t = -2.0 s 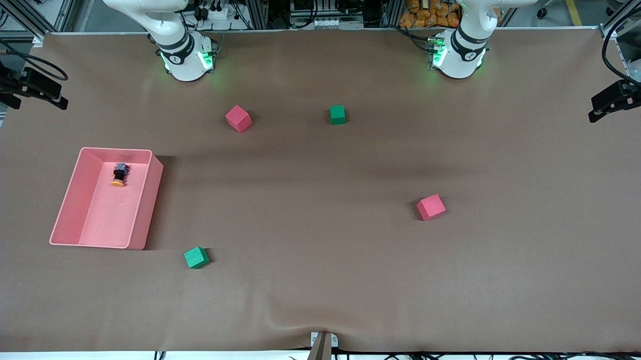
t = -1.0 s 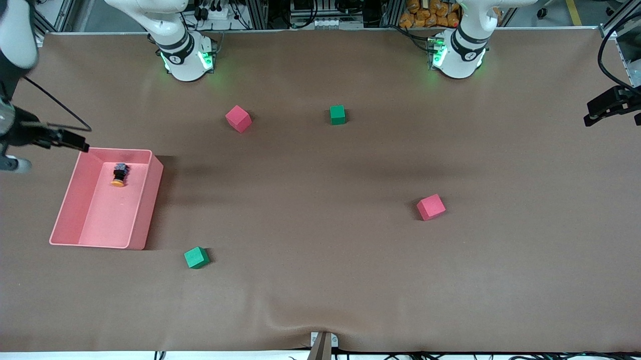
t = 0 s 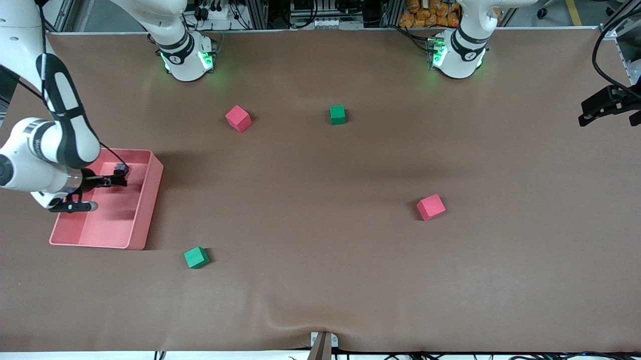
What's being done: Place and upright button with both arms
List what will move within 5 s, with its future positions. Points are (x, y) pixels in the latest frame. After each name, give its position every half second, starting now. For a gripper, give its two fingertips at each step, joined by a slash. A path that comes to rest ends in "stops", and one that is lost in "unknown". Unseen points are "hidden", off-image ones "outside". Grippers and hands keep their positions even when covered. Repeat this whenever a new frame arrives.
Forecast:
black push button with orange cap: (120, 175) (120, 175) (120, 175) (120, 175) (119, 175) (116, 175) (108, 180) (111, 189) (172, 195) (264, 191) (315, 186)
robot's left gripper: (583, 123)/(630, 121) (582, 123)/(630, 122) (582, 123)/(629, 122) (582, 123)/(629, 122) (583, 123)/(630, 121) (584, 122)/(632, 120) (584, 122)/(631, 120) (583, 122)/(630, 120) (580, 122)/(627, 121) (575, 125)/(621, 124) (572, 126)/(617, 126)
robot's right gripper: (97, 185)/(122, 184) (103, 179)/(127, 178) (103, 177)/(127, 175) (105, 174)/(128, 173) (109, 174)/(125, 173) (112, 175)/(123, 174) (93, 179)/(105, 178) (96, 189)/(110, 187) (166, 198)/(179, 194) (260, 190)/(272, 187) (311, 183)/(323, 181)

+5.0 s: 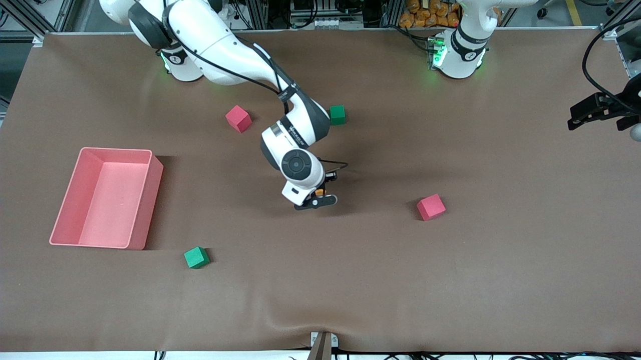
robot's left gripper: (572, 126)/(617, 126) (569, 127)/(614, 127) (566, 127)/(611, 127) (542, 133)/(584, 134) (473, 151)/(510, 148) (399, 170)/(431, 165) (358, 185)/(387, 180) (336, 193)/(363, 186) (306, 186)/(331, 180) (303, 181)/(329, 177) (305, 181)/(330, 177)
robot's right gripper: (313, 183)/(324, 181) (311, 184)/(323, 182) (308, 184)/(328, 181) (303, 184)/(330, 180) (229, 202)/(260, 200) (111, 200)/(145, 201) (27, 141)/(67, 140) (6, 107)/(50, 106) (13, 106)/(56, 106) (14, 105)/(57, 107) (10, 109)/(54, 111)

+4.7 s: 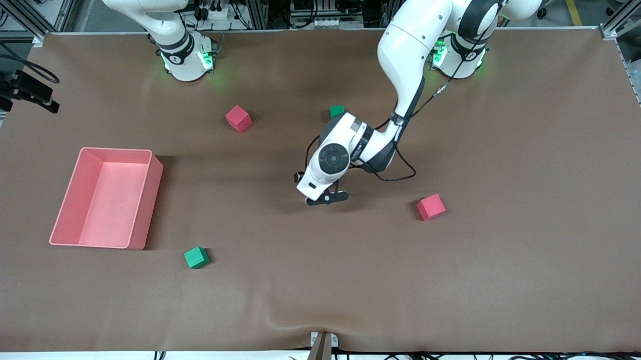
robot's left gripper: (303, 180)/(328, 176) (306, 181)/(330, 177) (308, 181)/(329, 178) (310, 182)/(328, 179) (311, 182)/(323, 180) (312, 187)/(324, 183) (318, 194)/(330, 189) (317, 197)/(329, 191) (321, 200)/(332, 195) stops

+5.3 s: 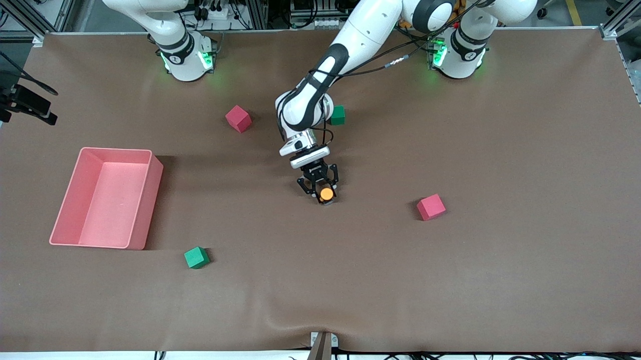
robot's left gripper: (321, 202)/(335, 197) (313, 201)/(337, 191) (309, 186)/(333, 174) (306, 169)/(332, 156) (342, 182)/(374, 168) (390, 199)/(426, 187) (448, 202)/(487, 193) (497, 189)/(536, 183) (523, 139)/(564, 136) (530, 107)/(572, 103) (571, 110)/(615, 109)

